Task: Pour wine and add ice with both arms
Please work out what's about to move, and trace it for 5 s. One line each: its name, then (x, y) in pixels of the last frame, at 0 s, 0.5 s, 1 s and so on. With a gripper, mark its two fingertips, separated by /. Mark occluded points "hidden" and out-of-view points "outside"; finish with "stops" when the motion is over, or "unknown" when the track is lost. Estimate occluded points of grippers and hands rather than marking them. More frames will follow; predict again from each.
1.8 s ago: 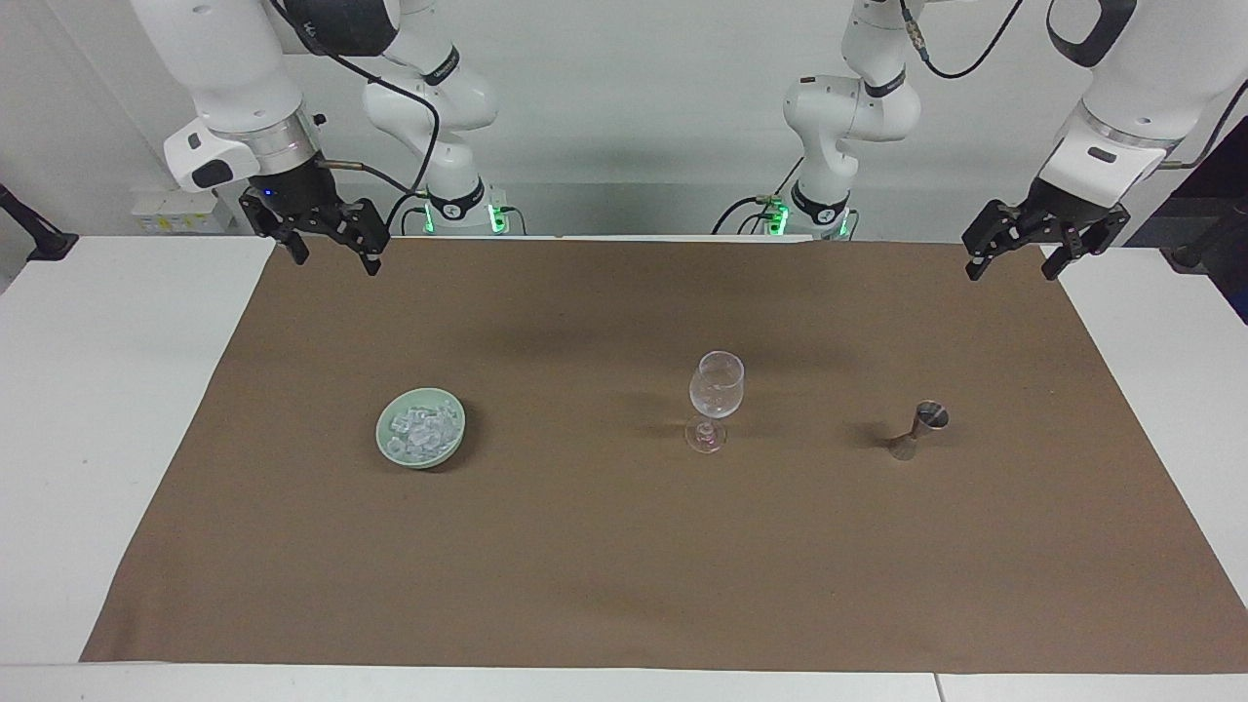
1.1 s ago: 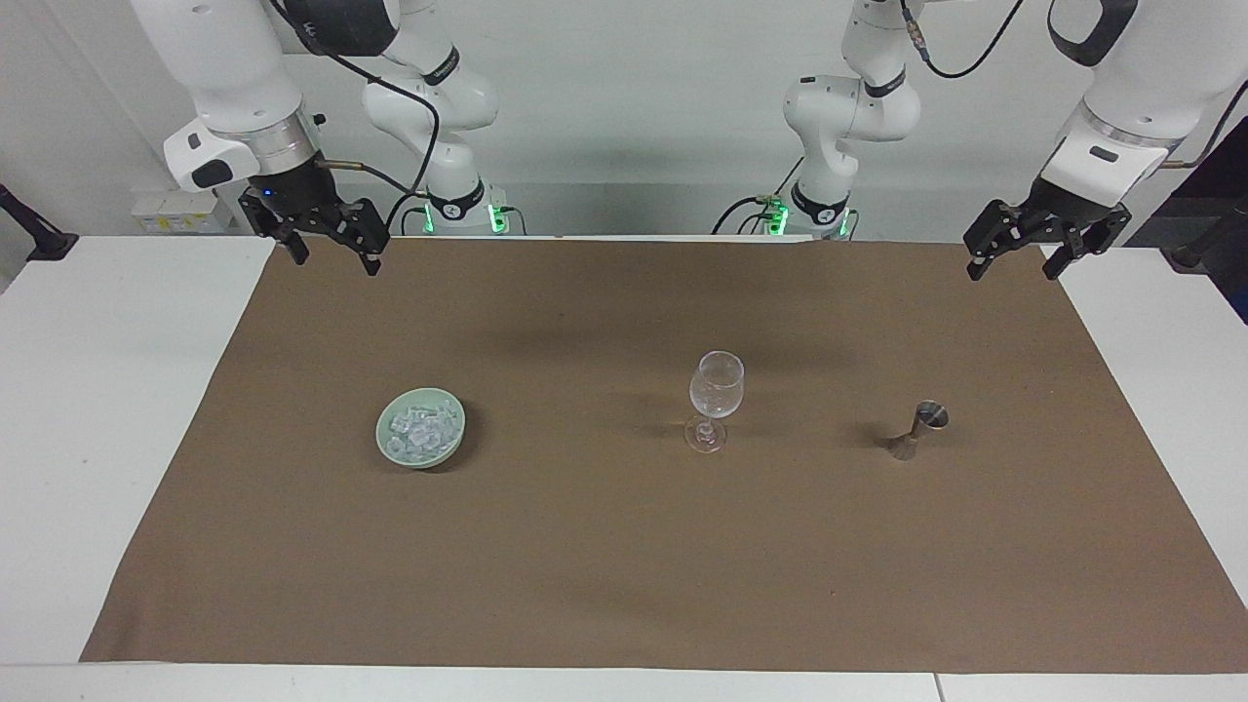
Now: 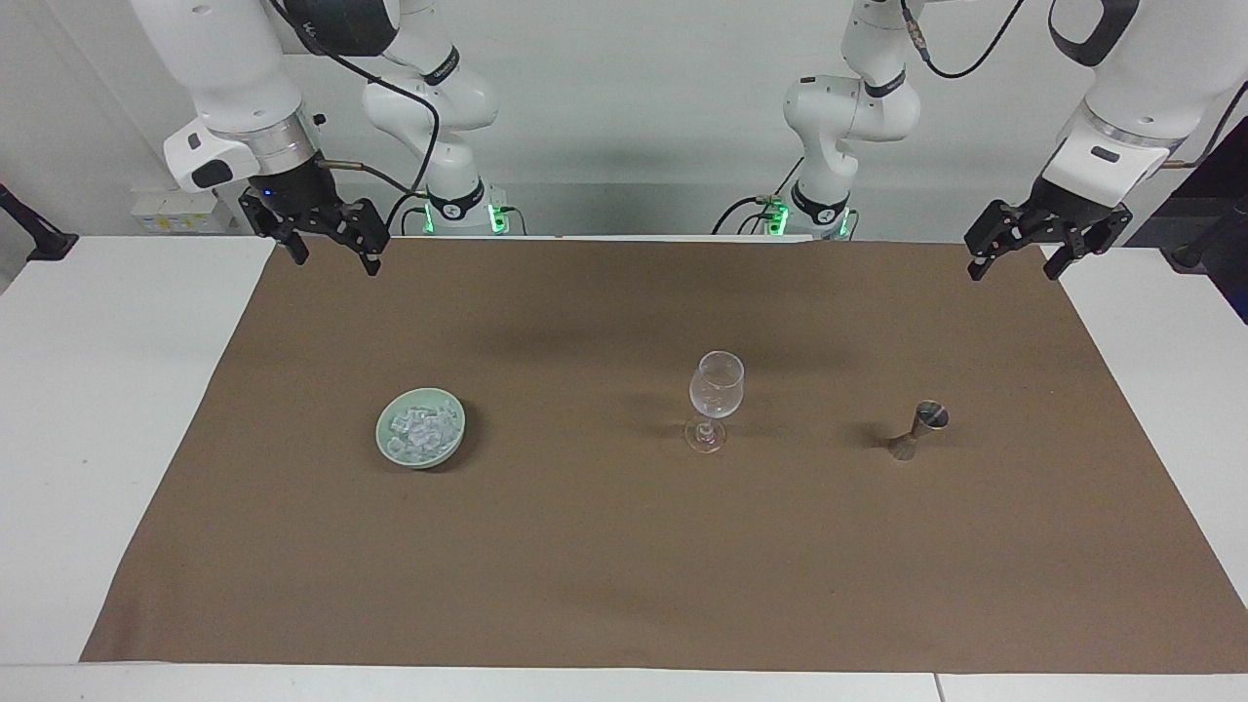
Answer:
robot's left gripper: (977, 275)/(1047, 274) (977, 275)/(1047, 274) (981, 281)/(1055, 284) (1017, 302)/(1094, 318) (1026, 334)/(1087, 376) (1015, 370)/(1058, 422) (979, 383)/(1007, 437) (940, 400)/(961, 454) (934, 403)/(957, 454) (924, 408)/(947, 456) (912, 413)/(931, 455)

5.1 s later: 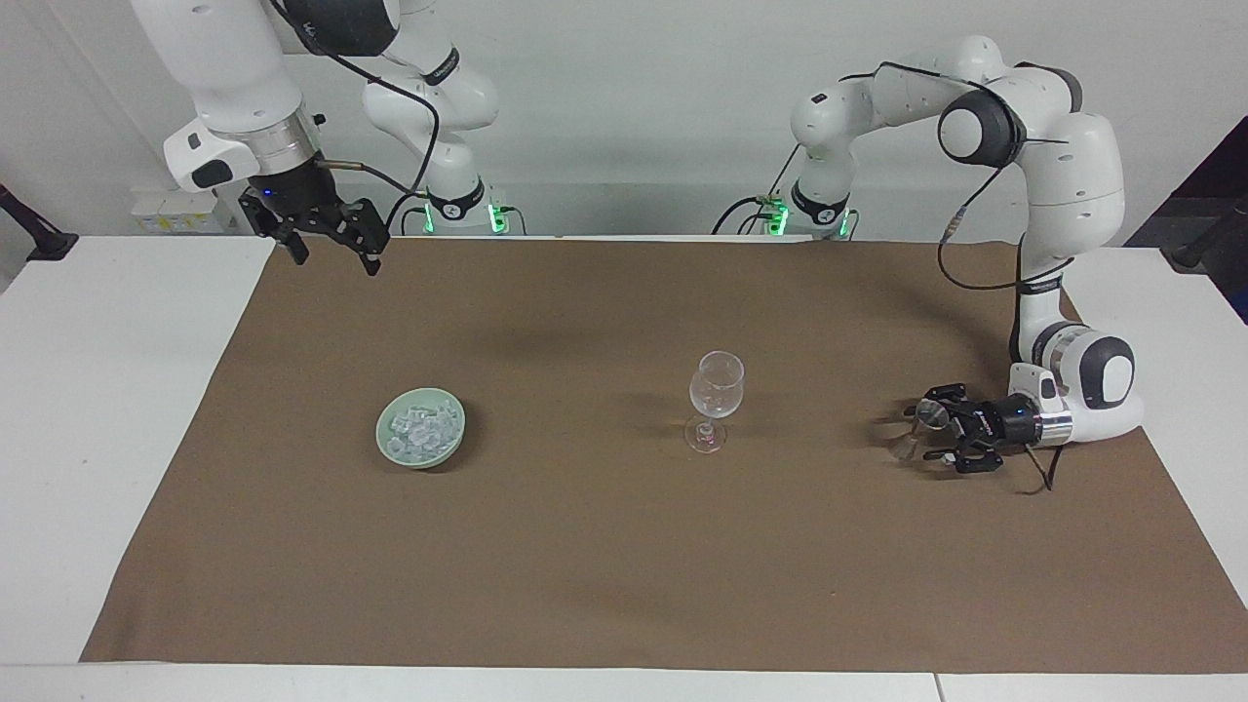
metal jigger: (918, 429) (918, 429) (918, 429) (918, 428) (923, 426) (914, 404) (848, 380) (820, 366) (790, 354) stops
robot's left gripper: (909, 414)/(928, 455) (905, 422)/(917, 448) (906, 429)/(912, 442) (906, 430)/(911, 441) (918, 419)/(923, 430) (879, 394)/(883, 406) (822, 382)/(825, 394) (805, 366)/(809, 378) (771, 358)/(774, 370) stops

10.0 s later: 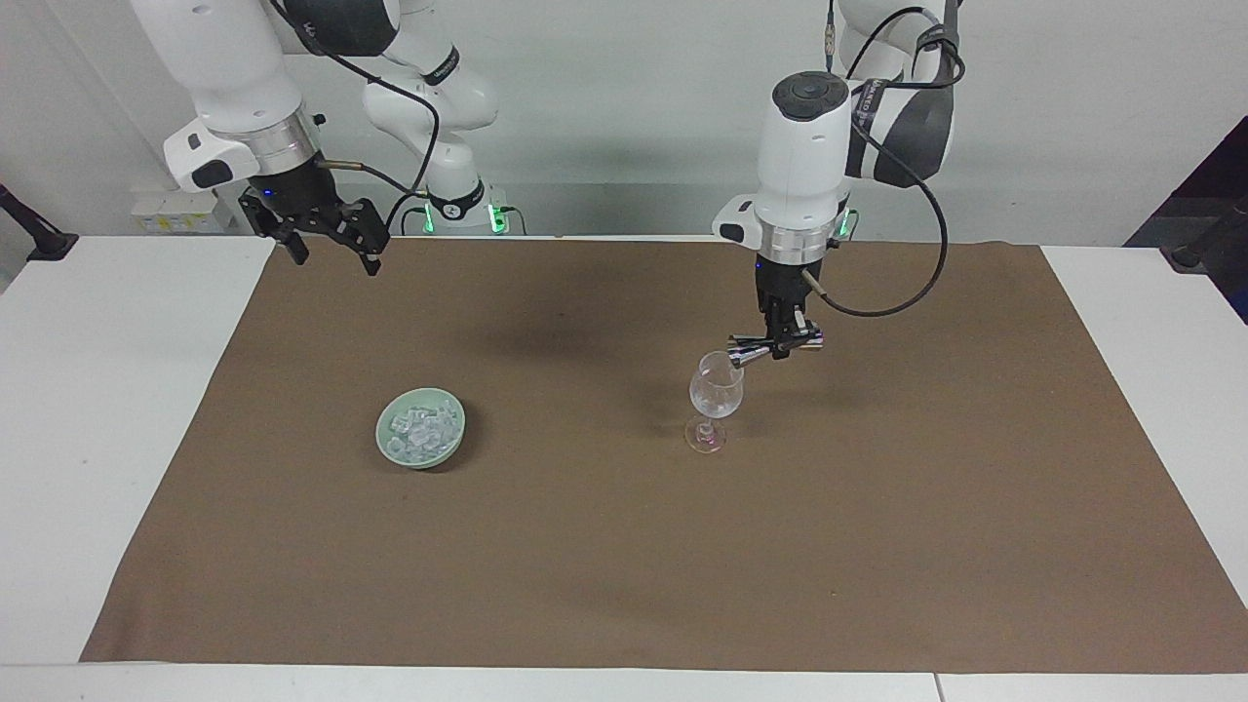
metal jigger: (776, 345) (774, 347) (840, 363) (931, 380) (978, 393) (969, 408) stops
robot's left gripper: (774, 347)/(779, 357) (772, 349)/(778, 358) (839, 365)/(847, 376) (924, 384)/(931, 396) (965, 397)/(970, 409) (957, 409)/(964, 420) (954, 410)/(960, 422) (952, 411)/(958, 422) (953, 409)/(961, 425) (971, 400)/(988, 429) (1026, 374)/(1043, 406)

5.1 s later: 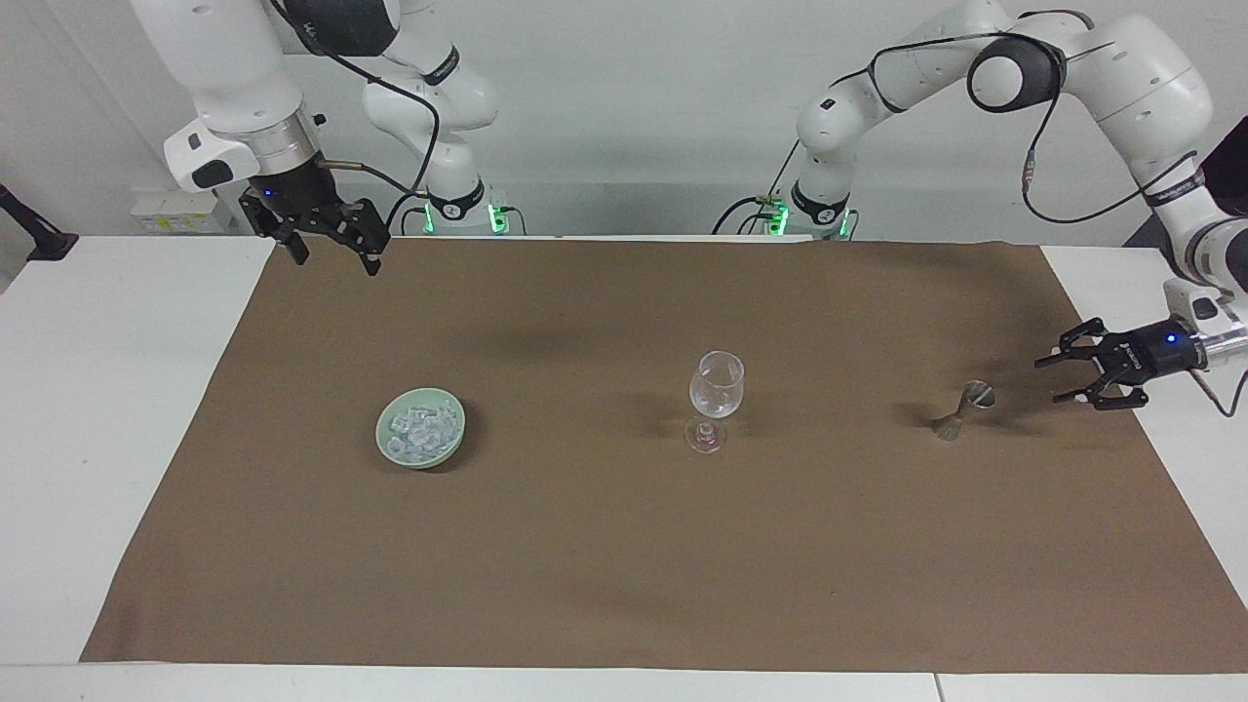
robot's left gripper: (1036, 367)/(1054, 400) (1026, 326)/(1047, 365) (983, 316)/(1032, 353) (955, 304)/(1018, 319) (954, 291)/(1019, 296) (976, 289)/(1042, 285) (983, 283)/(1047, 277) (990, 277)/(1059, 272) (985, 281)/(1053, 277) stops
robot's right gripper: (306, 259)/(373, 269) (304, 259)/(370, 270) (303, 287)/(369, 296) (329, 355)/(392, 361) (356, 392)/(415, 393) (392, 422)/(449, 421) (387, 427)/(438, 425) (398, 432)/(438, 430) (412, 434)/(430, 432) (406, 433)/(424, 432) (395, 424)/(414, 425)

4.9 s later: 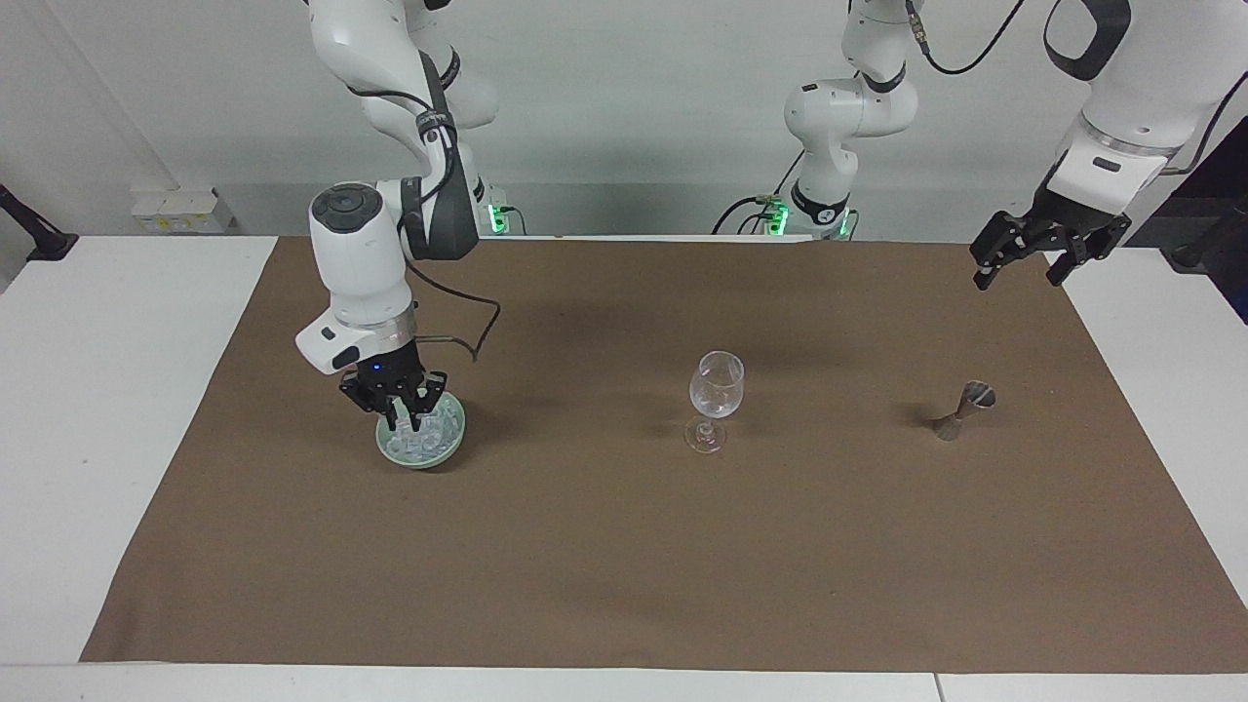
clear ice cube: (404, 427) (413, 408) (476, 376) (563, 350) (666, 332) (722, 333) (728, 352) (729, 360) (725, 364) (718, 390) (716, 402)
robot's left gripper: (983, 284)/(1051, 280) (999, 278)/(1068, 273) (1006, 275)/(1075, 270) (1005, 276)/(1074, 270) (1001, 275)/(1068, 271) stops
robot's right gripper: (396, 426)/(415, 426) (384, 406)/(404, 407) (442, 374)/(462, 375) (561, 348)/(581, 350) (664, 323)/(684, 324) (715, 332)/(734, 332) (717, 356)/(736, 356) (723, 359)/(742, 359) (716, 365)/(735, 366) (706, 365)/(742, 366) (690, 364)/(742, 366)

